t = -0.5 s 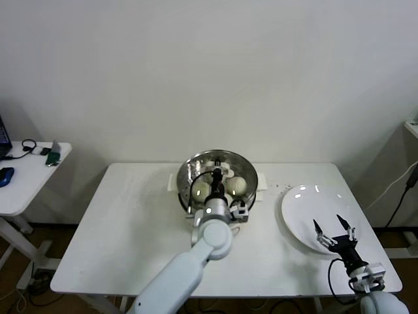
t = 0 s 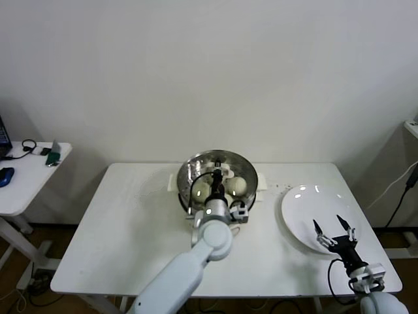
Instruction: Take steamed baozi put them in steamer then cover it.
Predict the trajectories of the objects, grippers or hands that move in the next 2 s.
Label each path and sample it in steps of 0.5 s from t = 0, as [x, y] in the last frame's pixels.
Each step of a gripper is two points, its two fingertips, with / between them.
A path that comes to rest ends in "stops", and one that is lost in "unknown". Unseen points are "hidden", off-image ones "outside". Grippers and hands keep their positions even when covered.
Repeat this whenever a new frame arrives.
robot's left gripper: [216, 160]/[216, 162] [213, 157]/[214, 167] [210, 154]/[213, 174] [182, 162]/[194, 181] [127, 191]/[152, 203]

